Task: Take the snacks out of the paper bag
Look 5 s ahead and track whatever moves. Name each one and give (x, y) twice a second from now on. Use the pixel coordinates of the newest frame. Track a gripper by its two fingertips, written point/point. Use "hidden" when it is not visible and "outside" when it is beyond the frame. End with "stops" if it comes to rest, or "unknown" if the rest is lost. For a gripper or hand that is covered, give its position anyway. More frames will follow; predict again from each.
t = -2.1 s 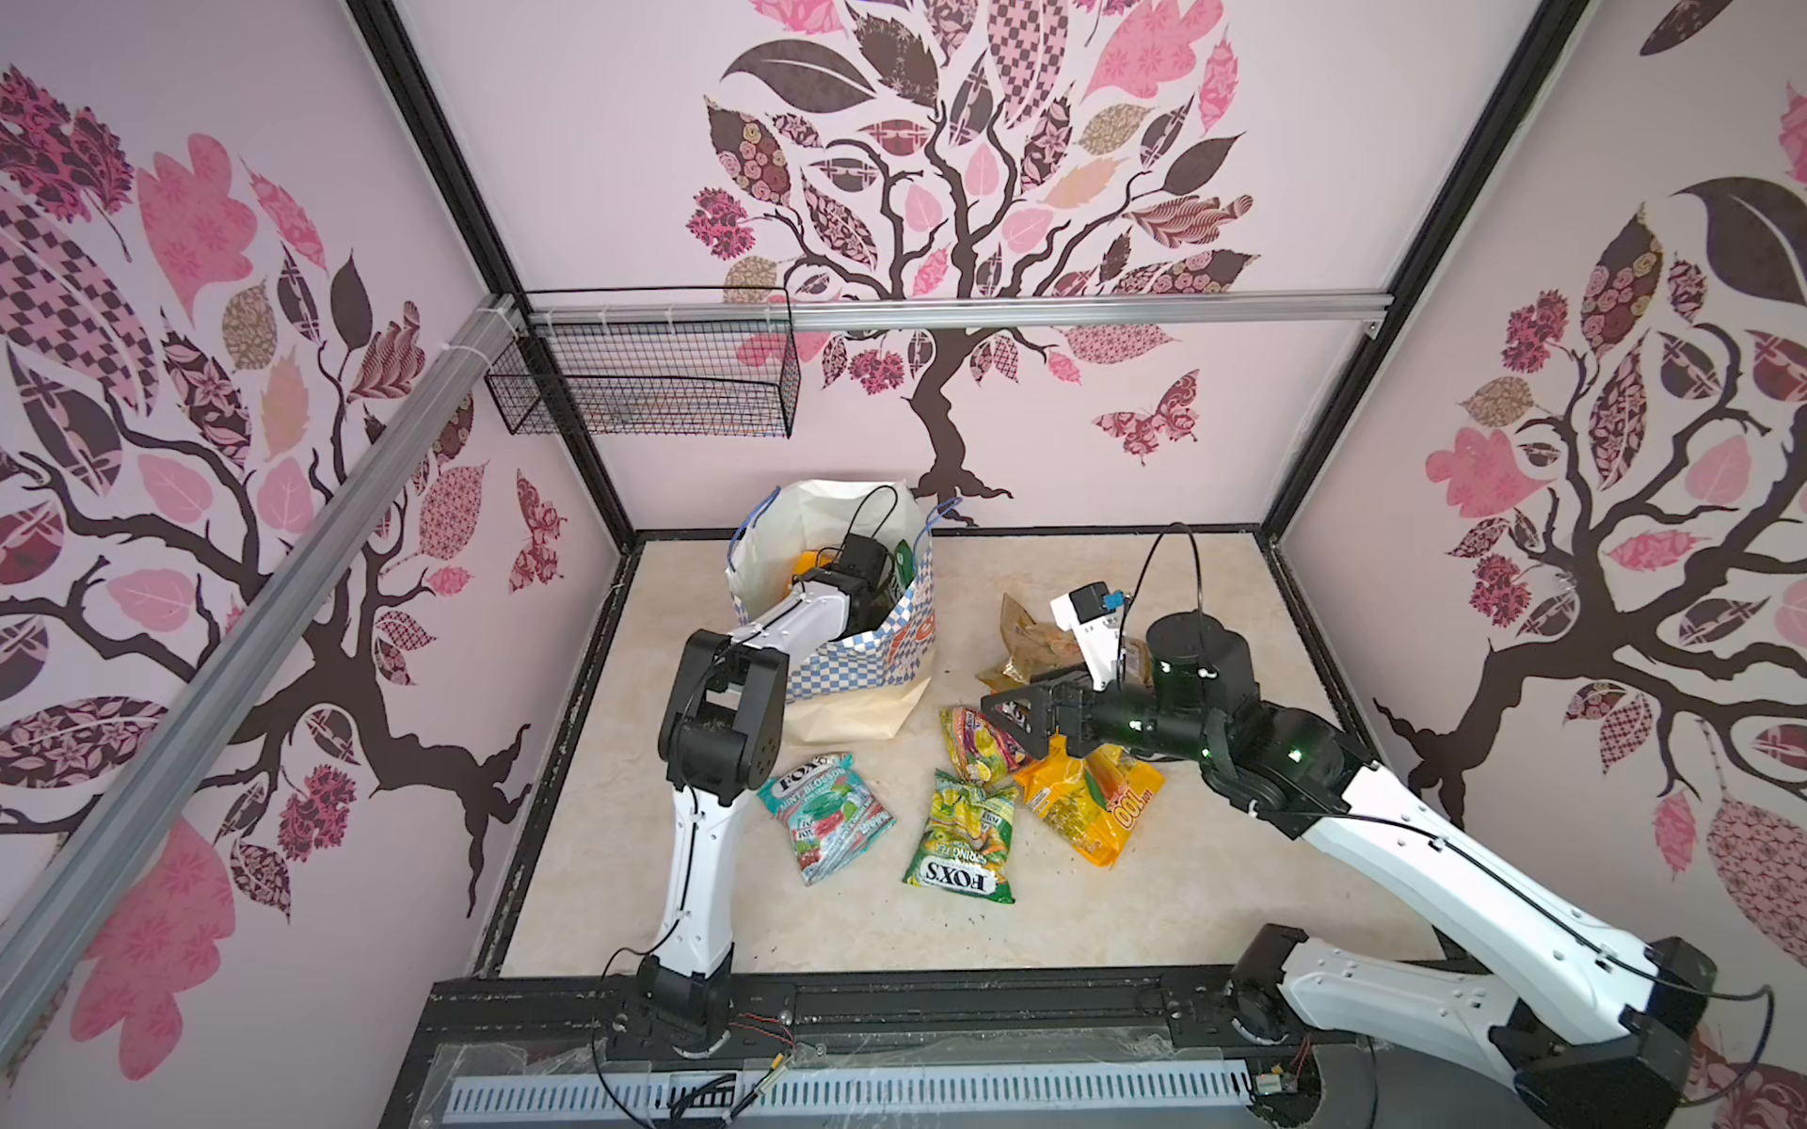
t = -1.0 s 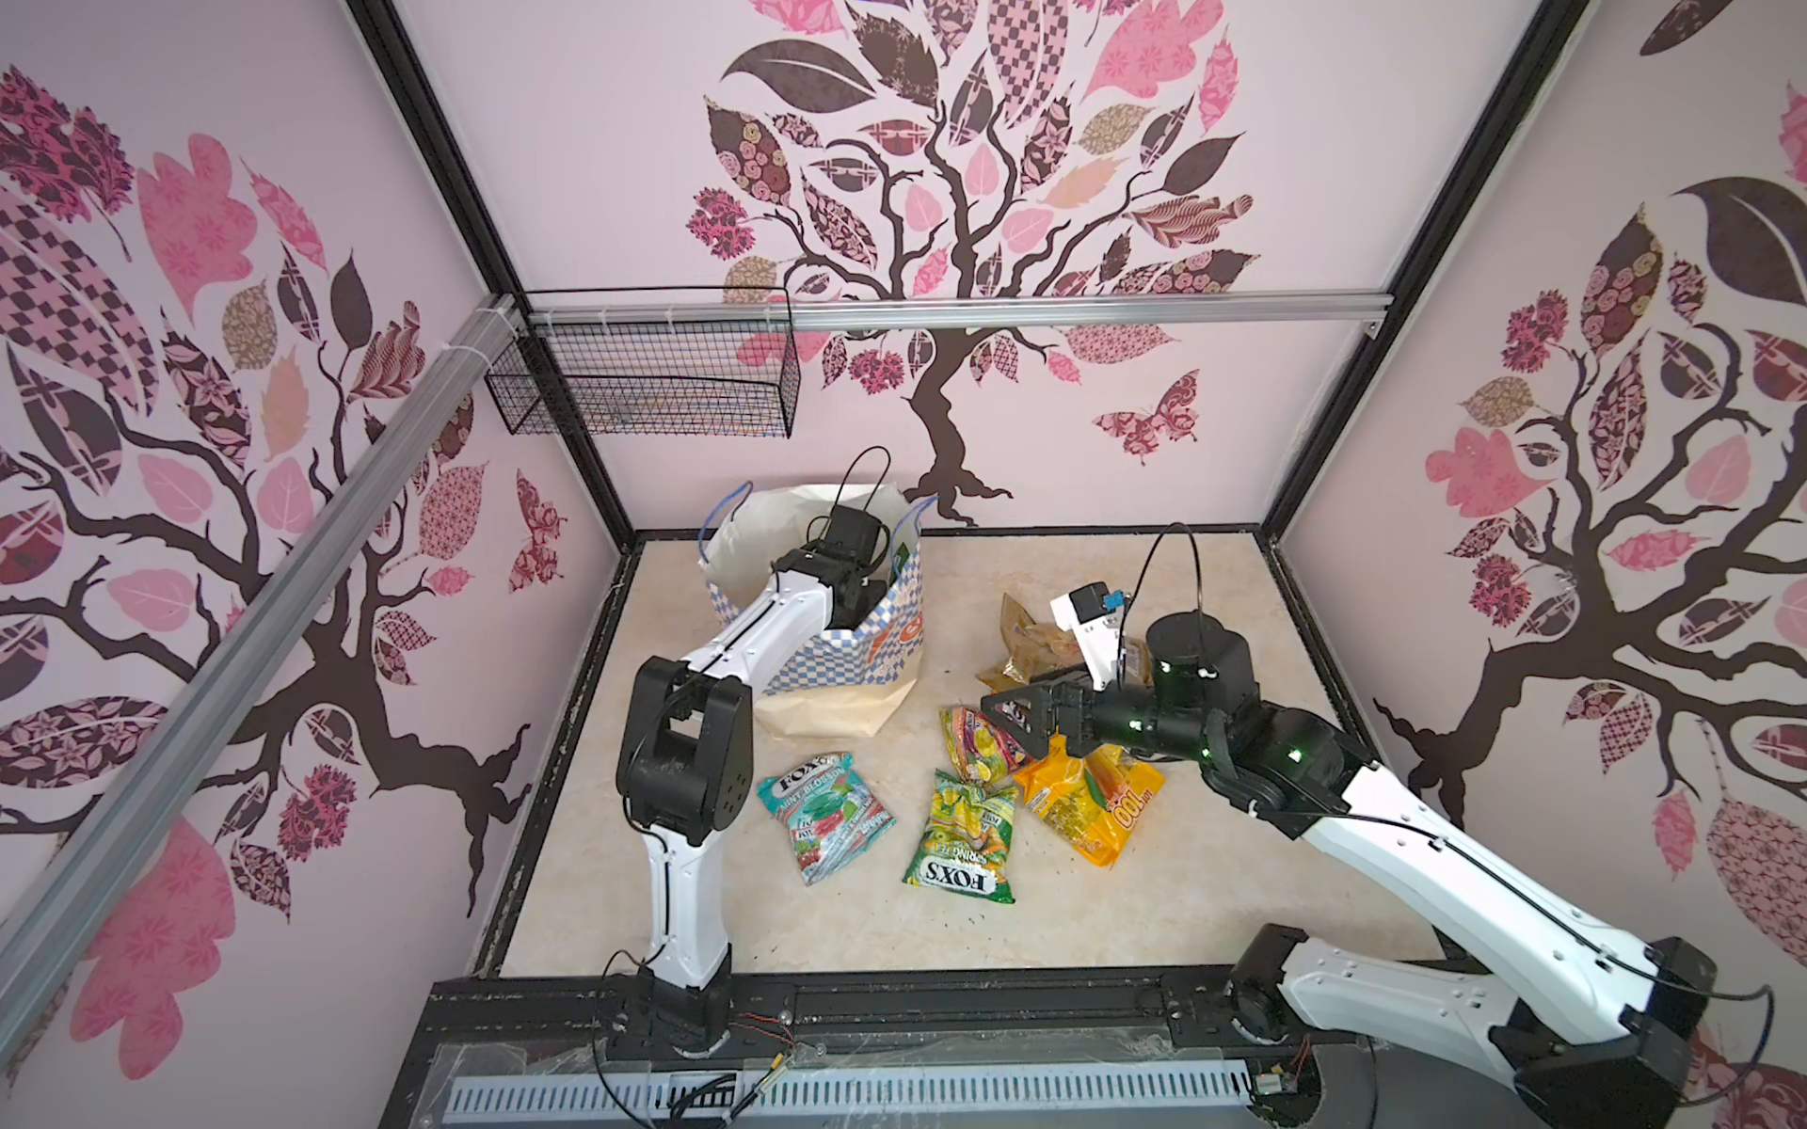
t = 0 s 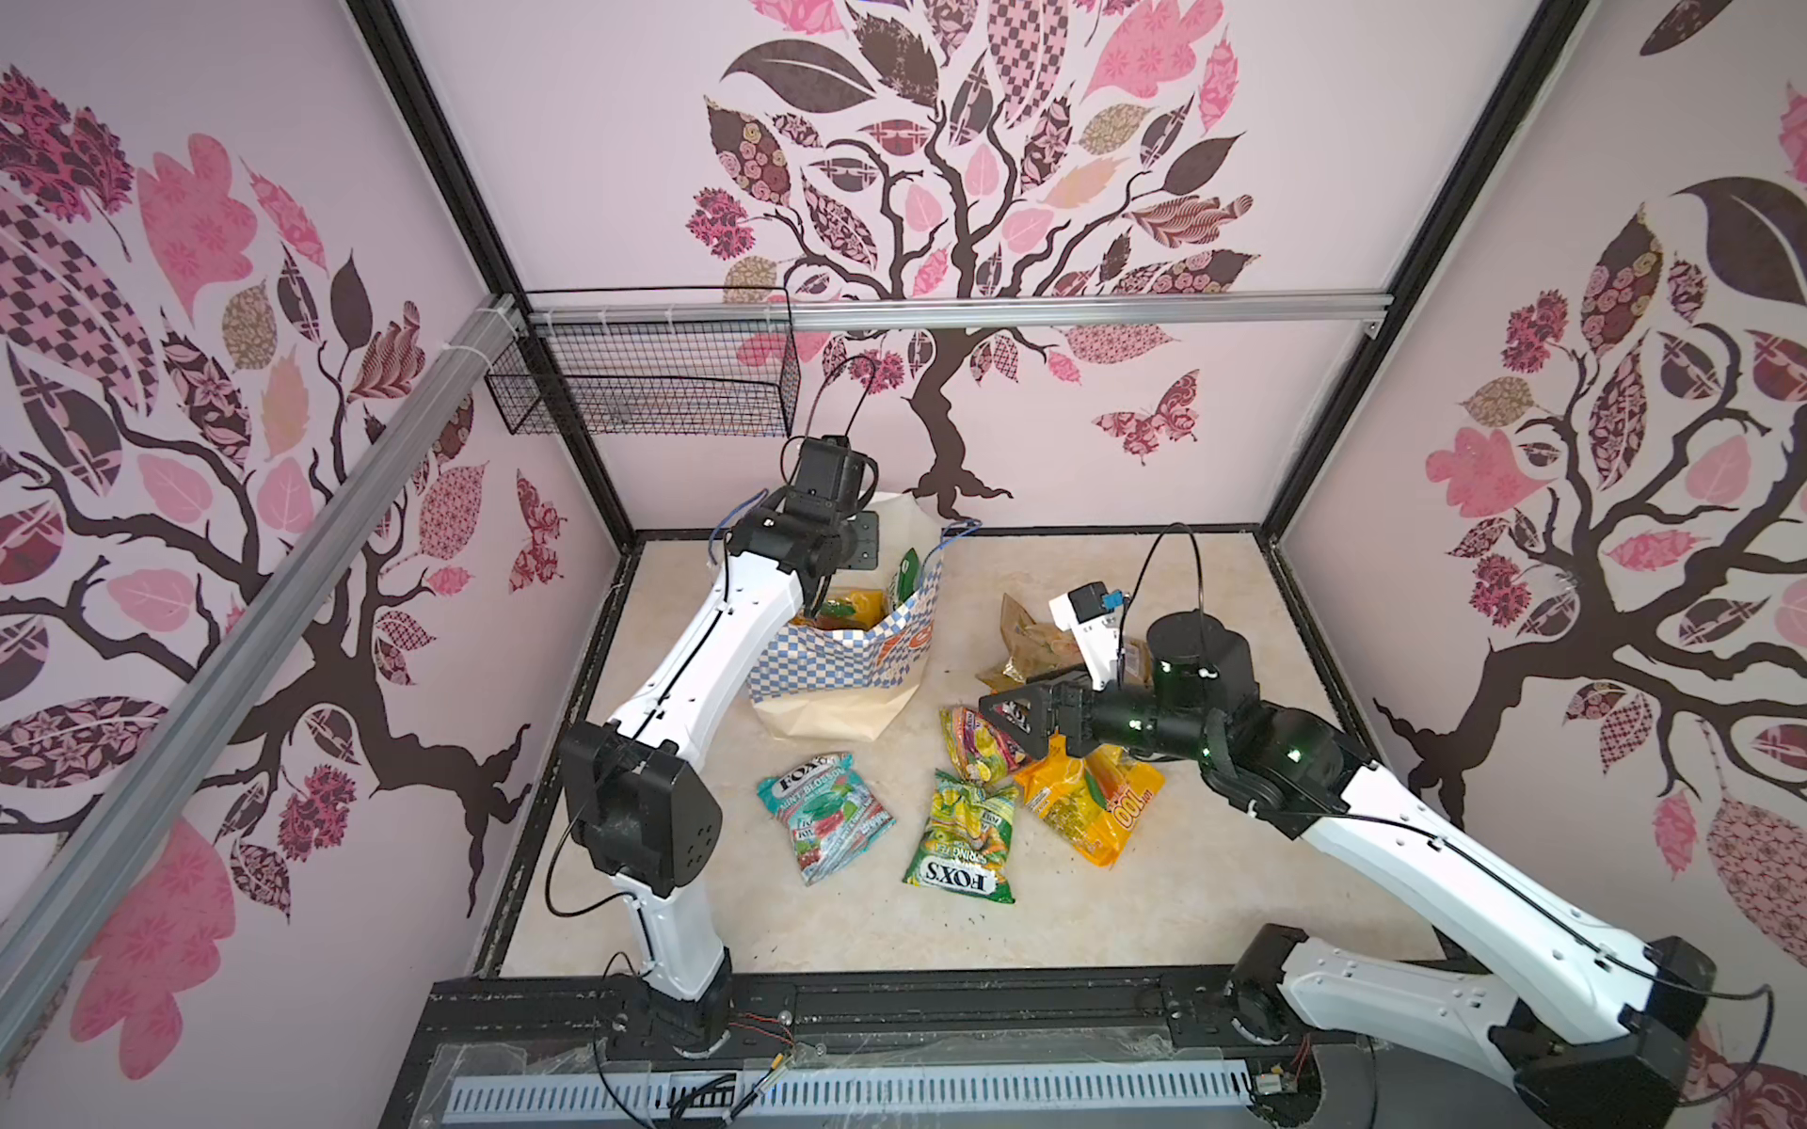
blue checkered paper bag: (833, 612) (833, 612) (828, 605) (838, 596) (840, 594) (843, 593) (857, 599) (869, 607) (882, 610) stops
yellow-orange snack pouch: (853, 612) (850, 612) hidden hidden hidden hidden (855, 604) (857, 596) (868, 562) (879, 545) (900, 540)
robot's left gripper: (846, 535)/(848, 535) (811, 543)/(878, 547) (829, 594)/(888, 599) (841, 593)/(889, 594) (869, 596)/(872, 596) (864, 601)/(867, 601) (860, 558)/(863, 558) (873, 536)/(876, 536) (890, 474)/(893, 474) stops

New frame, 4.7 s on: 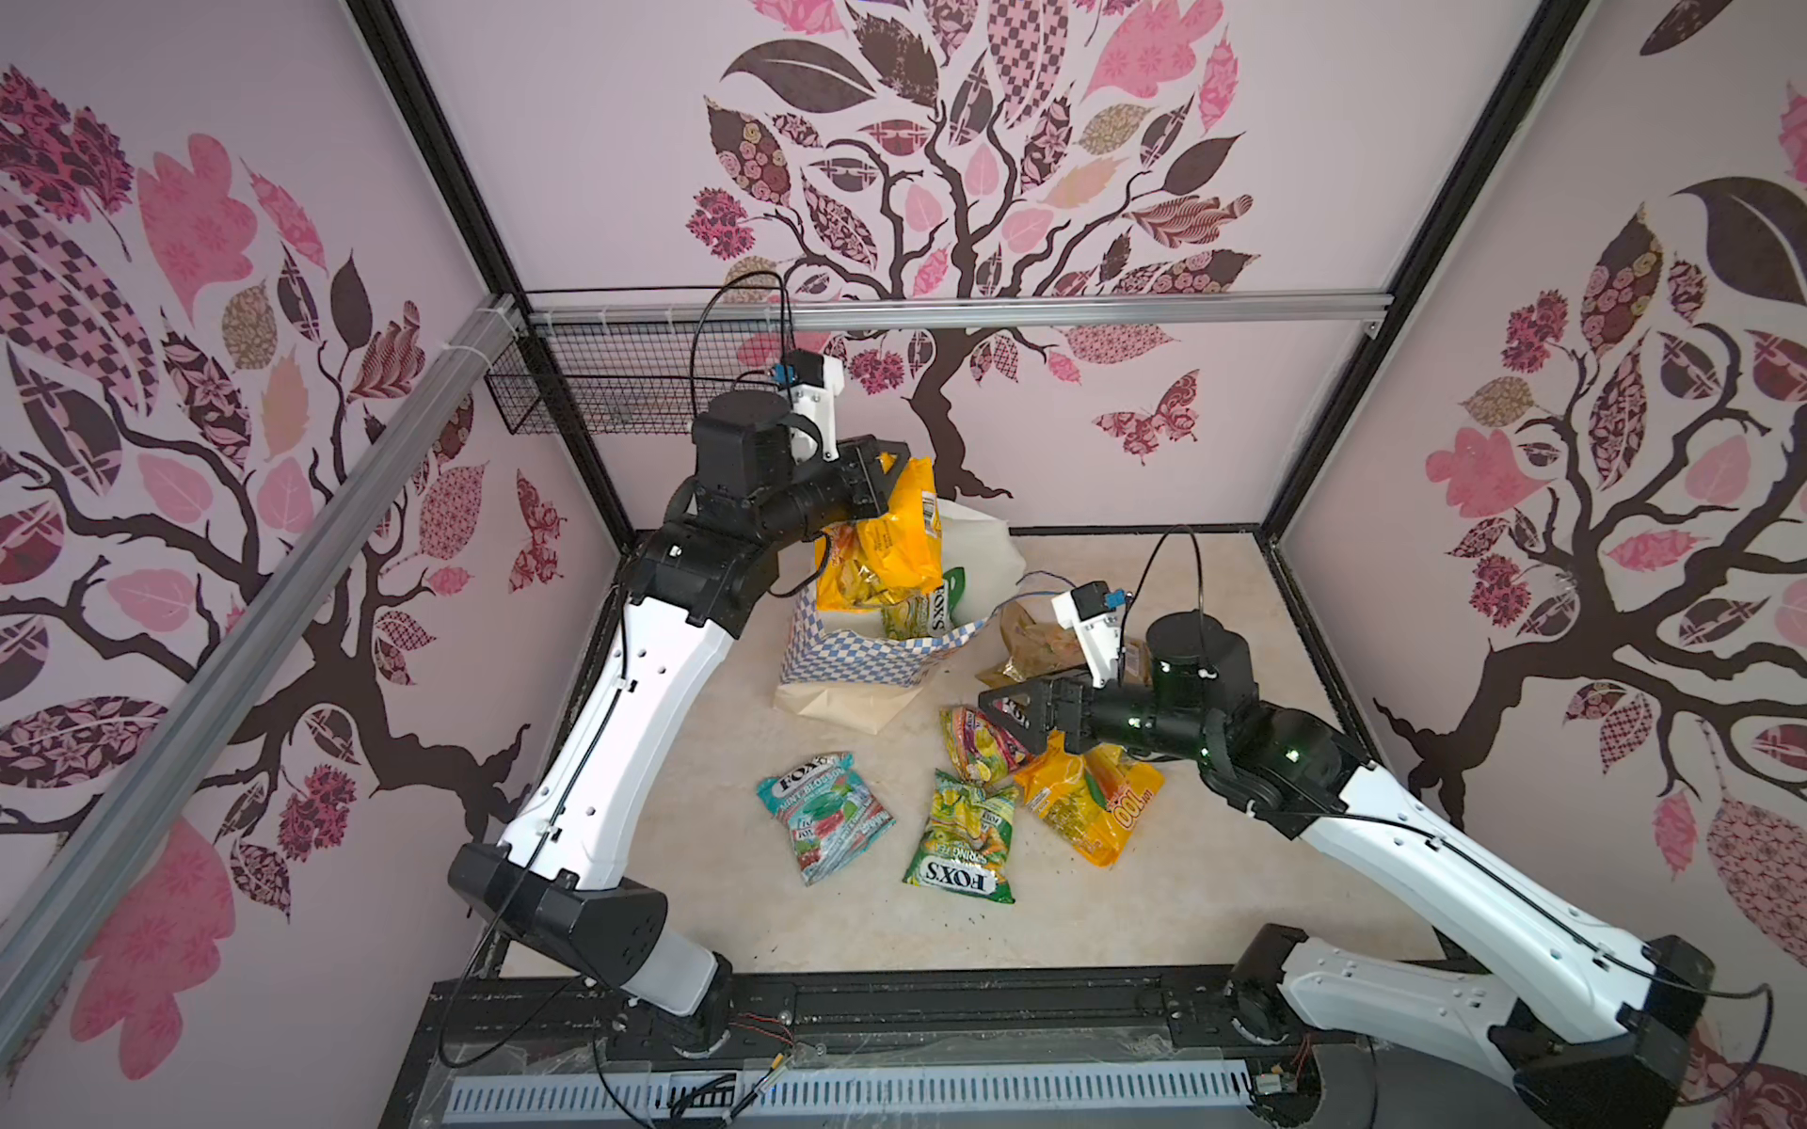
yellow-orange snack pouch: (884, 536) (915, 544) (939, 546) (909, 543) (779, 622) (723, 745) (723, 767) stops
robot's left gripper: (902, 452)/(905, 451) (941, 496)/(943, 495) (985, 457)/(988, 456) (957, 447)/(959, 446) (812, 506)/(816, 506) (683, 670)/(686, 668) (695, 698)/(698, 696) (677, 668)/(714, 638) (826, 522)/(885, 519) (900, 553)/(964, 590) (883, 556)/(896, 561)
robot's right gripper: (980, 699)/(1026, 685) (999, 678)/(1055, 675) (1001, 679)/(1056, 676) (1008, 676)/(1063, 671) (1007, 676)/(1062, 671) (1007, 677)/(1061, 670) (1010, 679)/(1067, 671) (1010, 679)/(1066, 670) (995, 621)/(1052, 615) (996, 552)/(1052, 558) (953, 539)/(1001, 547)

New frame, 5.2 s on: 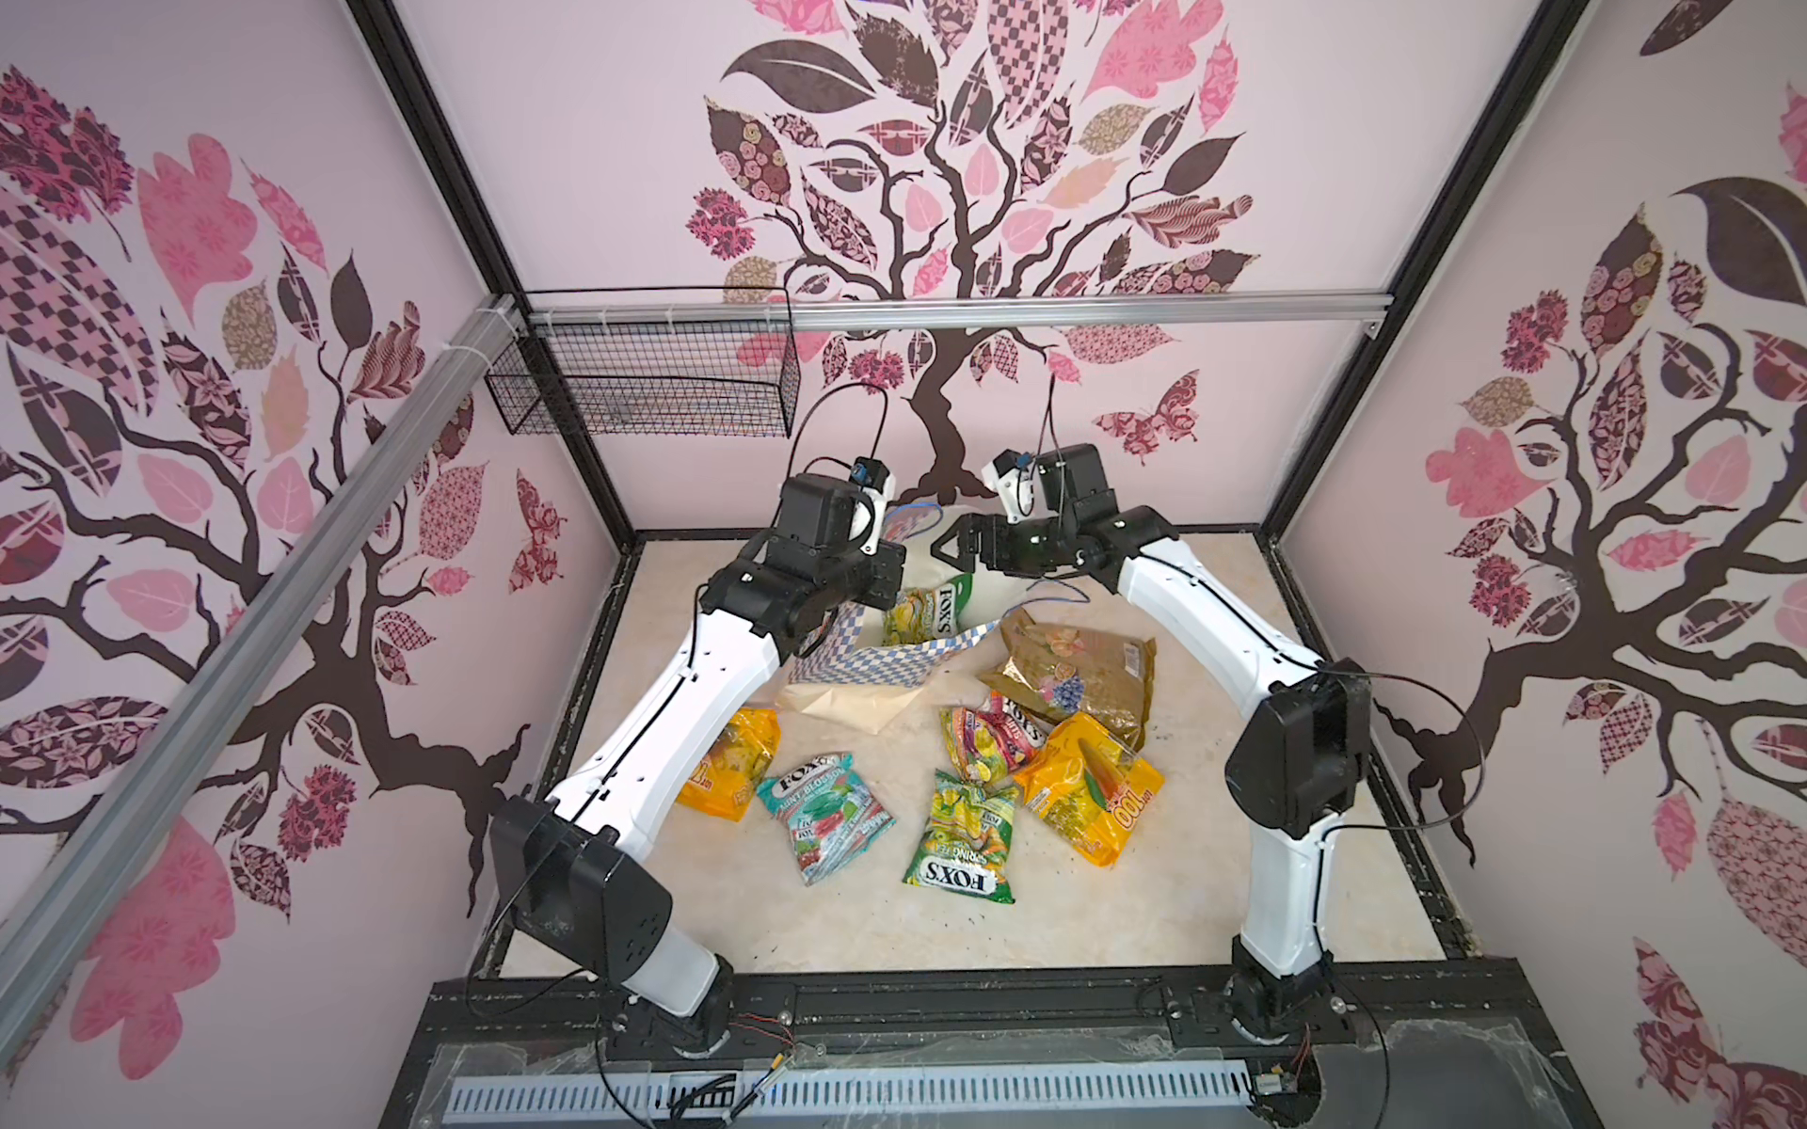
robot's left gripper: (893, 556)/(895, 557) (890, 556)/(893, 557) (873, 554)/(875, 555) (849, 548)/(851, 548) (855, 564)/(857, 564) (854, 563)/(857, 563) (863, 554)/(865, 554) stops
robot's right gripper: (930, 550)/(979, 557) (880, 589)/(929, 587) (859, 650)/(907, 641) (863, 675)/(912, 665) (833, 740)/(879, 720) (836, 733)/(883, 713) (895, 672)/(952, 653) (887, 627)/(945, 611) (912, 599)/(969, 580) (900, 628)/(951, 611) (919, 622)/(921, 622)

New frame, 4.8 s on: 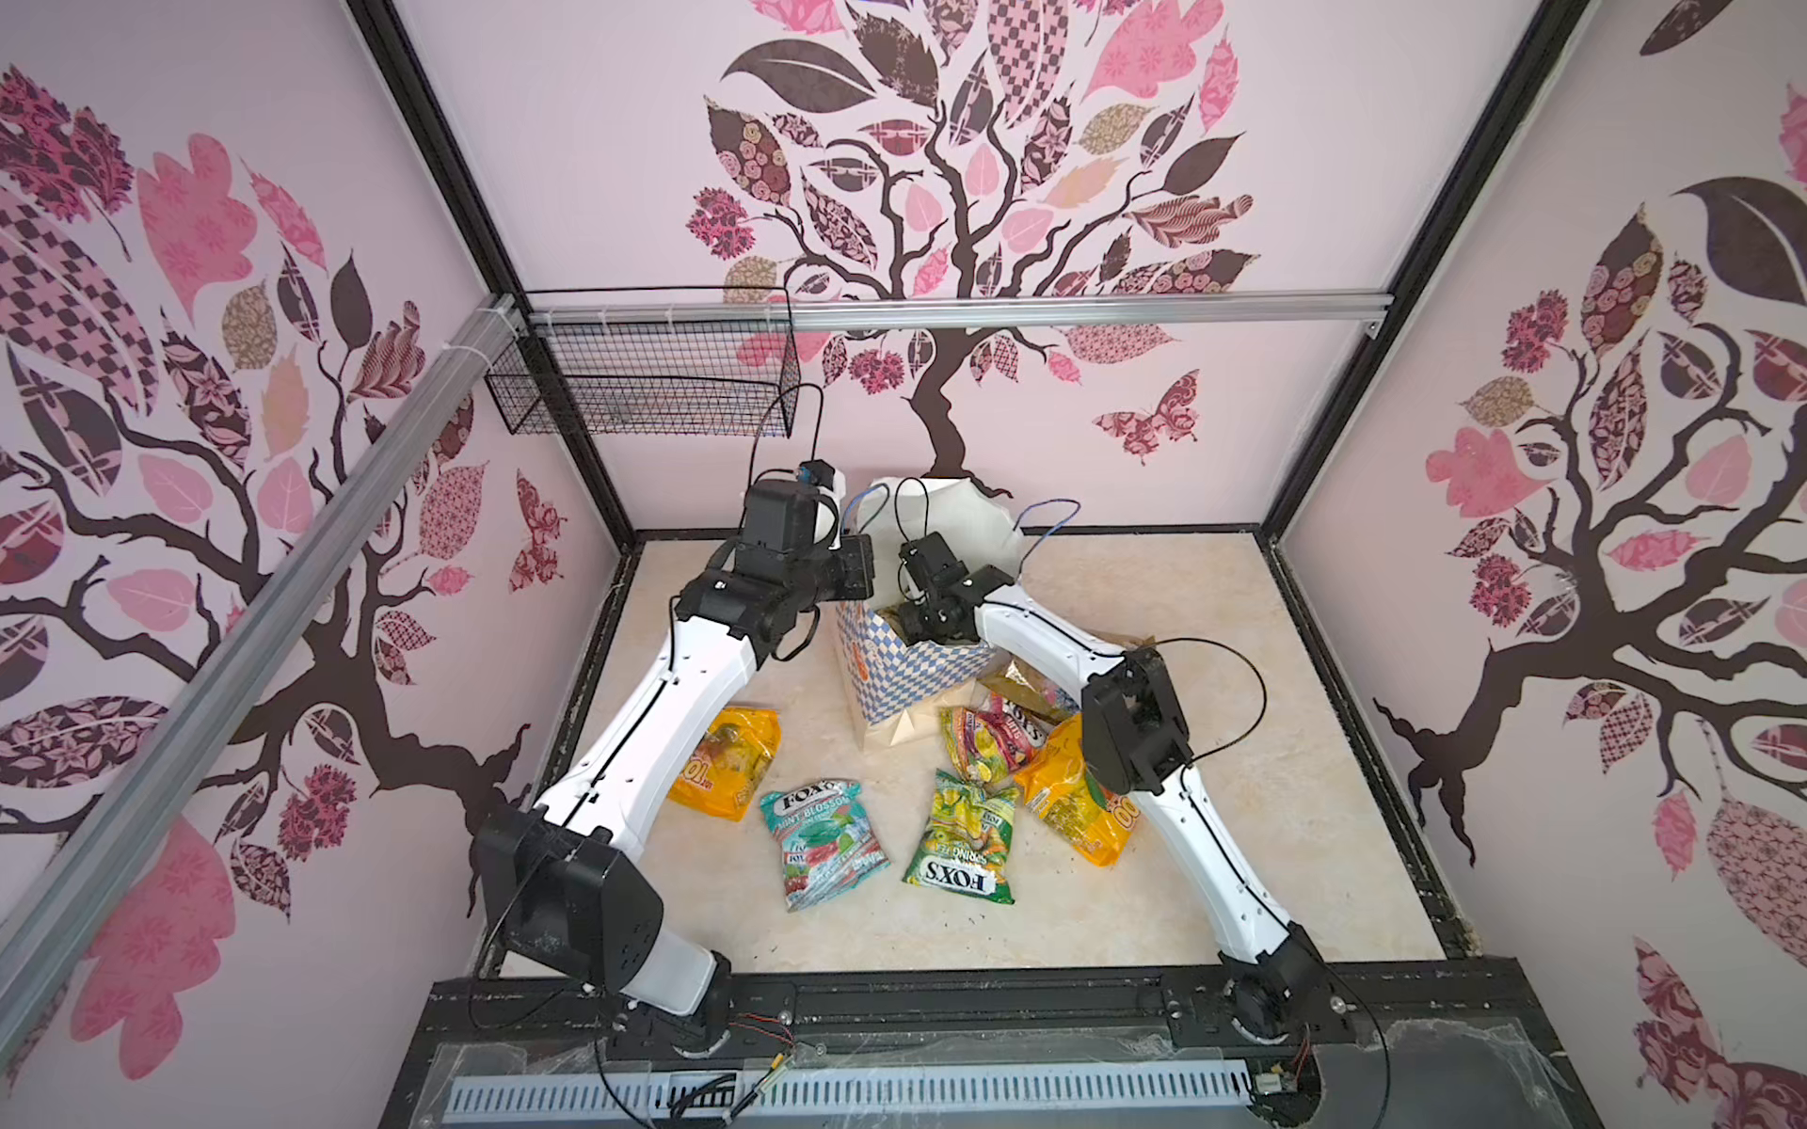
green and yellow candy packet: (906, 615) (905, 599) (903, 566) (923, 524) (977, 485) (1118, 533) (1210, 587) (1146, 612) (1110, 613) stops
robot's left gripper: (870, 556)/(872, 555) (869, 556)/(871, 556) (869, 556)/(871, 556) (849, 554)/(885, 553) (830, 527)/(885, 529) (840, 565)/(905, 582) (847, 626)/(912, 645) (831, 655)/(896, 667) (794, 668)/(863, 670) (727, 673)/(801, 653) (632, 698)/(702, 643)
robot's right gripper: (916, 624)/(929, 620) (916, 608)/(918, 607) (918, 543)/(921, 542) (937, 511)/(940, 510) (1014, 475)/(1018, 475) (1157, 530)/(1161, 530) (1254, 575)/(1256, 576) (1166, 606)/(1168, 608) (1119, 597)/(1125, 612) (1130, 575)/(1159, 621) (1198, 585)/(1246, 623)

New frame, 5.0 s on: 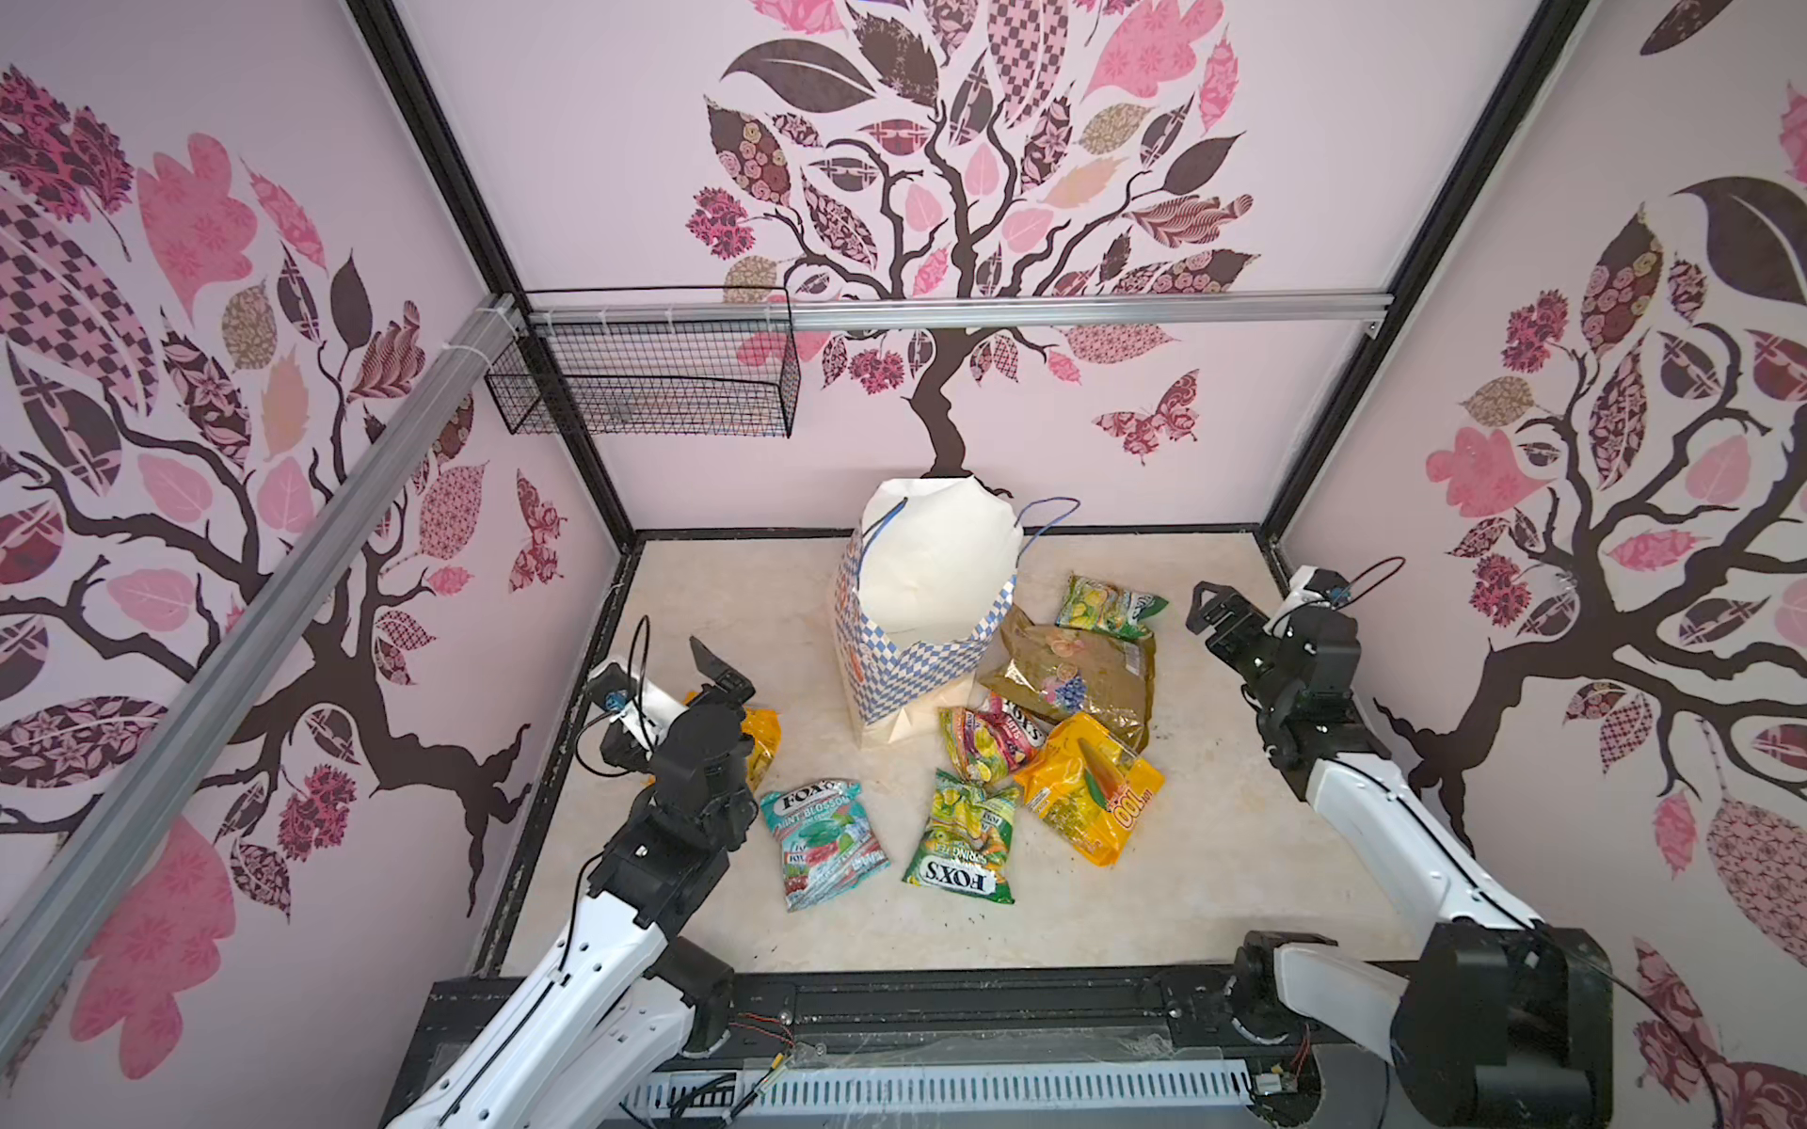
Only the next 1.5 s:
robot's left gripper: (632, 698)/(702, 643) (620, 716)/(689, 678) (671, 693)/(738, 676) (677, 691)/(744, 676)
robot's right gripper: (1197, 585)/(1246, 623) (1208, 660)/(1271, 692) (1172, 645)/(1241, 659) (1161, 674)/(1229, 685)

